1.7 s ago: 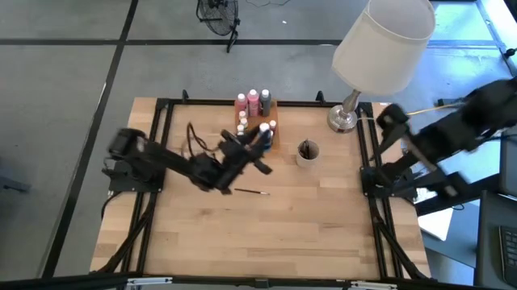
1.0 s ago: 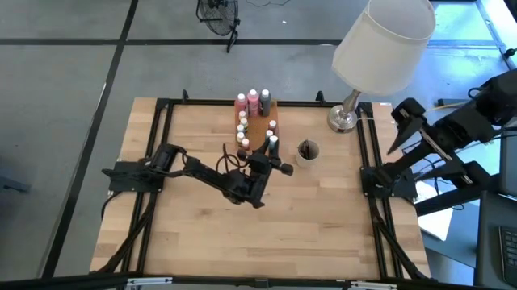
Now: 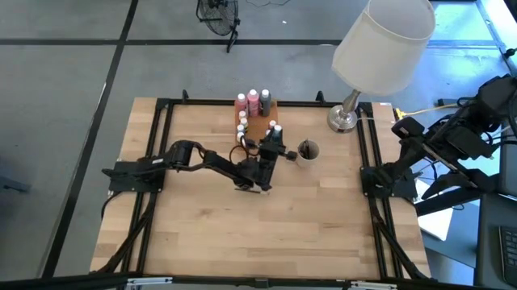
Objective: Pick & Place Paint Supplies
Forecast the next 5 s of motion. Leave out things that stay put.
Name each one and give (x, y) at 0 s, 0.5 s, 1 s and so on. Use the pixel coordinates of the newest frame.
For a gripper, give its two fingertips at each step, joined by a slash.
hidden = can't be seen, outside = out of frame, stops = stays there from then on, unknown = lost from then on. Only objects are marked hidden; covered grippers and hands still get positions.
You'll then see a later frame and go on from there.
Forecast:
robot's left gripper: (275, 127)/(281, 128) (270, 129)/(276, 130) (270, 125)/(276, 127) (268, 127)/(273, 129) (266, 128)/(272, 130) (267, 129)/(272, 131) (270, 130)/(275, 133) (272, 134)/(277, 136) (276, 136)/(281, 139) (276, 137)/(282, 140) (278, 138)/(284, 143)
robot's right gripper: (421, 200)/(394, 178) (421, 199)/(395, 177) (412, 204)/(386, 183) (407, 203)/(382, 181) (404, 201)/(380, 180) (403, 202)/(380, 180) (397, 205)/(374, 184) (395, 206)/(372, 185) (392, 209)/(369, 188) stops

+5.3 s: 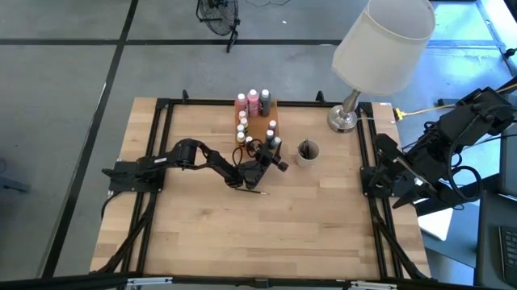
robot's left gripper: (275, 137)/(282, 141) (274, 137)/(281, 141) (274, 137)/(281, 141) (274, 138)/(282, 142) (273, 145)/(280, 150) (247, 150)/(252, 154) (217, 149)/(217, 149) (212, 132)/(212, 132) (210, 121)/(210, 121) (202, 126)/(202, 127) (213, 164)/(213, 164)
robot's right gripper: (392, 209)/(369, 188) (392, 209)/(369, 188) (391, 208)/(368, 187) (391, 207)/(368, 186) (392, 208)/(369, 188) (359, 182)/(354, 169) (307, 161)/(307, 161) (304, 118)/(304, 118) (292, 124)/(292, 124) (286, 150)/(286, 150) (311, 205)/(311, 205)

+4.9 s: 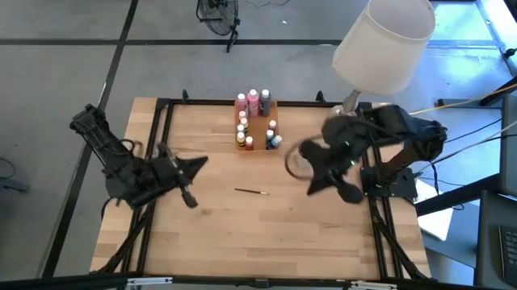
robot's left gripper: (207, 155)/(207, 155) (214, 210)/(214, 210) (200, 211)/(200, 211) (192, 195)/(192, 195) (180, 175)/(180, 175) (182, 156)/(182, 156) (181, 148)/(181, 148) (181, 145)/(181, 145) (181, 142)/(181, 142) stops
robot's right gripper: (306, 192)/(306, 192) (303, 223)/(303, 222) (284, 221)/(282, 209) (272, 221)/(273, 211) (264, 202)/(267, 191) (267, 202)/(267, 190) (269, 208)/(268, 196) (268, 202)/(268, 191) stops

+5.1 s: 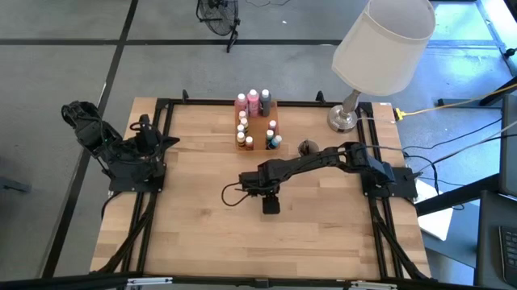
robot's left gripper: (181, 140)/(181, 140) (181, 140)/(181, 140) (181, 140)/(181, 140) (181, 142)/(181, 142) (181, 143)/(181, 143) (181, 143)/(181, 143) (181, 143)/(181, 143) (181, 143)/(181, 143) (181, 143)/(181, 143) (181, 144)/(181, 144) (182, 157)/(182, 157)
robot's right gripper: (269, 201)/(269, 190) (268, 199)/(267, 188) (269, 200)/(268, 189) (270, 201)/(269, 190) (271, 201)/(270, 191) (271, 200)/(271, 192) (271, 199)/(271, 193) (271, 196)/(271, 195) (270, 195)/(270, 195) (276, 198)/(276, 198) (282, 208)/(282, 208)

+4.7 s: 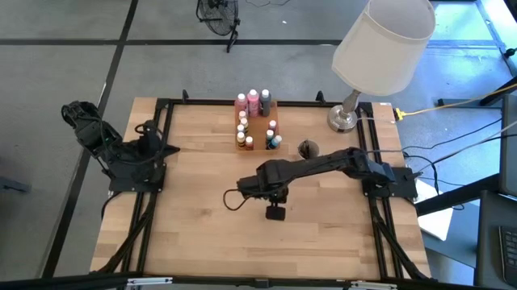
thin black paintbrush: hidden hidden (293, 184) (295, 183) (298, 179) (292, 164) (279, 142) (266, 120) (279, 130) (292, 140) (305, 144)
robot's left gripper: (181, 148)/(181, 148) (183, 161)/(183, 161) (181, 169)/(181, 169) (181, 168)/(181, 168) (178, 159)/(178, 159) (176, 153)/(176, 153) (177, 137)/(178, 137) (189, 135)/(190, 135) (203, 157)/(203, 158) (209, 168)/(209, 168) (228, 193)/(228, 193)
robot's right gripper: (281, 198)/(281, 198) (289, 208)/(289, 208) (308, 203)/(308, 203) (308, 198)/(308, 198) (321, 206)/(321, 206) (264, 158)/(264, 158) (257, 118)/(257, 118) (284, 101)/(284, 101) (302, 114)/(302, 114) (309, 130)/(309, 130) (325, 133)/(325, 133)

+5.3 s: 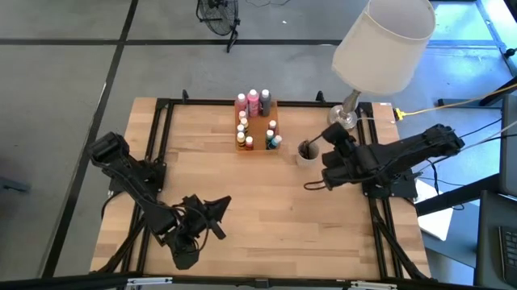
thin black paintbrush: (313, 140) (317, 143) (319, 145) (316, 146) (314, 149) (313, 151) hidden hidden hidden hidden hidden
robot's left gripper: (231, 197)/(231, 197) (233, 193)/(233, 193) (235, 193)/(235, 193) (235, 194)/(235, 194) (237, 196)/(237, 196) (231, 196)/(231, 196) (228, 196)/(228, 196) (229, 198)/(229, 198) (220, 189)/(220, 189) (196, 146)/(196, 146) (170, 110)/(170, 110)
robot's right gripper: (333, 127)/(333, 127) (339, 127)/(339, 127) (341, 129)/(341, 129) (338, 129)/(338, 129) (332, 130)/(332, 130) (328, 135)/(328, 135) (327, 141)/(327, 141) (321, 143)/(319, 141) (310, 129)/(307, 124) (322, 106)/(322, 106) (391, 94)/(391, 94)

